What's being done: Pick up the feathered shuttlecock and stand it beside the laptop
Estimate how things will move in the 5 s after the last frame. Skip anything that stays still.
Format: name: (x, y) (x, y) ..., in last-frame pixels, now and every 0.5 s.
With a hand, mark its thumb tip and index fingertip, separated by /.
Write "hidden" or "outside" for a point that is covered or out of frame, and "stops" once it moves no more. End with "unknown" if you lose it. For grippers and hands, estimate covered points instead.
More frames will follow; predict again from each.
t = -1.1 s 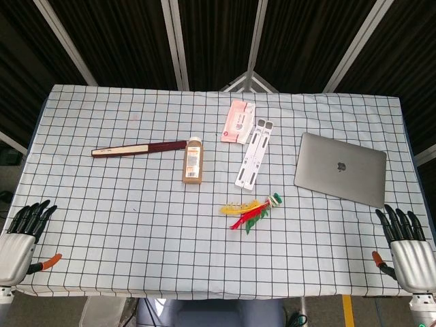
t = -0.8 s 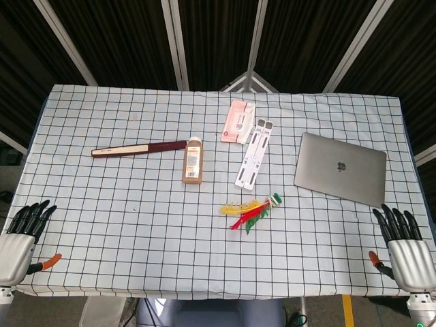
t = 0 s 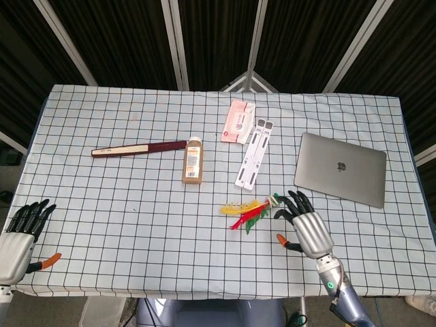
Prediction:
colorful feathered shuttlecock: (253, 211) (253, 211) (253, 211) (253, 211) (253, 212) (262, 208) (279, 202) (281, 206) (283, 202) (287, 197) (287, 197)
right robot hand: (278, 235)/(275, 218) (247, 231)/(246, 219) (240, 231)/(239, 222) (233, 229)/(234, 224) (236, 224)/(235, 223) (255, 210)/(253, 209) (283, 197)/(281, 196) (290, 194)/(287, 194) (296, 196)/(296, 181) (324, 211)/(326, 174) (358, 235)/(358, 196)

